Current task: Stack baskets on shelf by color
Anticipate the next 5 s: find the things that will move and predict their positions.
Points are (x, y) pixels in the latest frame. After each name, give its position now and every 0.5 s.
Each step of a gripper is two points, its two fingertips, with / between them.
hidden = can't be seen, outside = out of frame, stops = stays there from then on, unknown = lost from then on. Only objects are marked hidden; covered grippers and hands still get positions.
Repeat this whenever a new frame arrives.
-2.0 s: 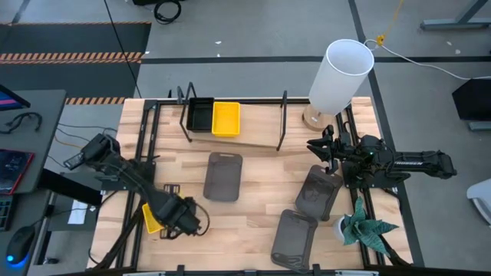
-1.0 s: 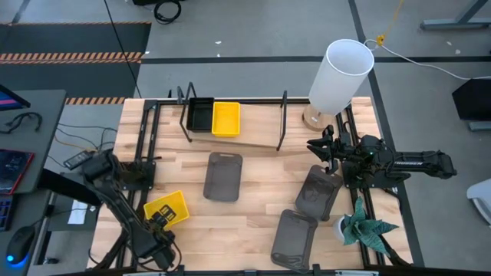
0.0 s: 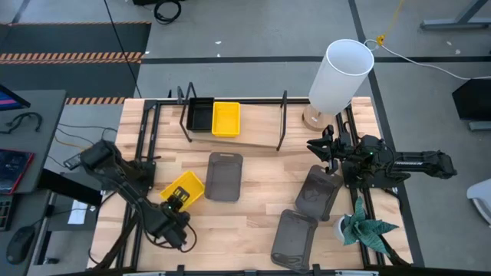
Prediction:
yellow plastic basket: (183, 192) (185, 185) (185, 174) (200, 144) (218, 113) (224, 110) (223, 117) stops
robot's left gripper: (177, 203)/(173, 207) (181, 201)/(178, 204) (183, 199)/(183, 200) (203, 162)/(203, 162) (227, 128)/(227, 129) (232, 126)/(232, 127) (225, 132)/(225, 133) (228, 130)/(229, 140) (233, 131)/(233, 139) (235, 128)/(235, 135) (236, 127)/(235, 134)

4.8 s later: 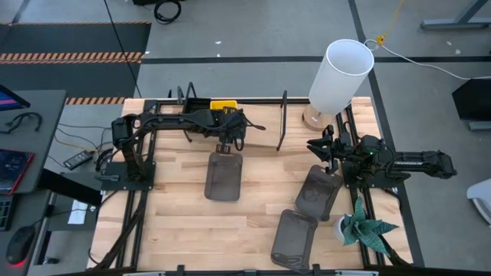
robot's left gripper: (234, 128)/(233, 134) (235, 127)/(234, 133) (210, 112)/(210, 121) (206, 115)/(206, 121) (211, 114)/(211, 120) (213, 115)/(212, 121) (219, 121)/(219, 128) (233, 145)/(232, 150) (226, 155)/(226, 159) (213, 157)/(213, 159) (202, 153)/(202, 155)
robot's right gripper: (307, 146)/(307, 142) (307, 146)/(307, 142) (307, 146)/(307, 142) (307, 146)/(307, 142) (307, 146)/(307, 142) (307, 146)/(307, 142) (307, 146)/(307, 142) (307, 146)/(307, 142) (309, 144)/(308, 139) (327, 142)/(325, 137) (298, 147)/(298, 144)

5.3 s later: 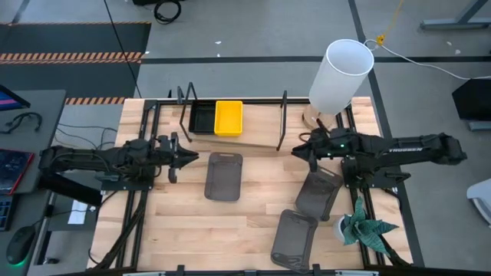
translucent gray tray: (294, 239) (294, 239) (294, 239) (294, 239) (292, 239) (286, 232) (287, 218) (310, 197) (324, 184) (318, 187) (301, 194)
translucent gray tray: (319, 192) (319, 192) (319, 192) (319, 192) (319, 192) (320, 189) (320, 189) (320, 189) (320, 189) (315, 190) (301, 195)
robot's left gripper: (199, 154)/(199, 156) (194, 153)/(194, 154) (190, 157)/(190, 157) (191, 164)/(191, 165) stops
robot's right gripper: (291, 153)/(292, 150) (280, 174)/(281, 170) (276, 201)/(277, 194) (285, 219)/(287, 207) (287, 219)/(288, 213) (283, 209)/(283, 209) (285, 195)/(285, 195) (312, 176)/(312, 176) (325, 157)/(325, 156) (322, 167)/(322, 167) (302, 176)/(302, 175)

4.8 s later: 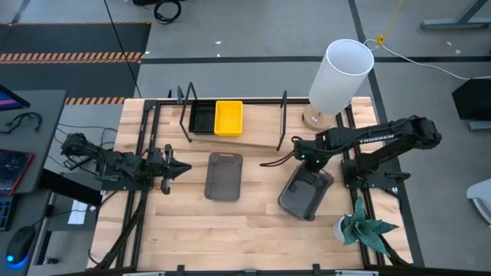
translucent gray tray: (306, 192) (295, 197) (283, 202) stops
translucent gray tray: (306, 193) (295, 198) (283, 203) stops
translucent gray tray: (223, 177) (223, 177) (223, 177) (223, 177) (223, 177) (223, 177) (223, 176) (228, 177) (237, 172) (260, 184) (282, 196)
robot's right gripper: (307, 171)/(308, 171) (295, 183)/(296, 183) (279, 184)/(280, 180) (281, 179)/(284, 172) (251, 196)/(253, 189) (223, 206)/(223, 198) (224, 203)/(224, 199) (230, 204)/(230, 203) (238, 200)/(238, 200) (263, 209)/(263, 209) (278, 226)/(278, 226)

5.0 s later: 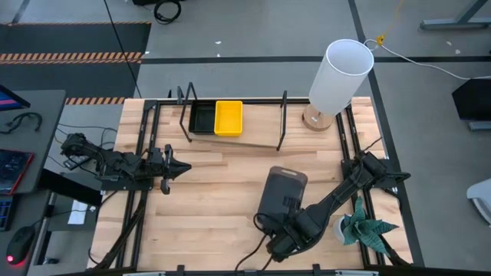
robot's right gripper: (278, 226)/(278, 226) (273, 230)/(274, 227) (272, 231)/(274, 224) (267, 233)/(270, 220) (270, 235)/(273, 222) (272, 238)/(274, 226) (272, 236)/(275, 224) (273, 234)/(275, 222) (278, 233)/(280, 222) stops

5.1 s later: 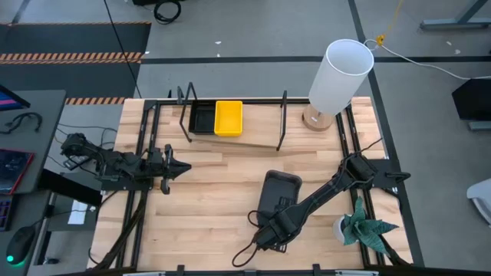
translucent gray tray: (278, 199) (278, 199) (278, 199) (278, 196) (269, 173) (259, 150) (254, 131) (255, 120) (256, 113) (258, 118) (262, 119)
translucent gray tray: (278, 199) (278, 199) (278, 199) (278, 197) (269, 174) (259, 150) (254, 132) (255, 121) (256, 113) (258, 119) (262, 120)
translucent gray tray: (278, 198) (278, 198) (278, 198) (278, 195) (269, 172) (259, 149) (254, 130) (255, 119) (256, 112) (258, 117) (262, 118)
robot's right gripper: (280, 230)/(282, 222) (280, 231)/(283, 222) (279, 232)/(281, 223) (279, 227)/(280, 222) (277, 227)/(277, 226) (265, 195)/(266, 194) (262, 152)/(262, 151) (264, 138)/(264, 137) (262, 139)/(263, 138) (264, 144)/(264, 142) (266, 145)/(266, 141)

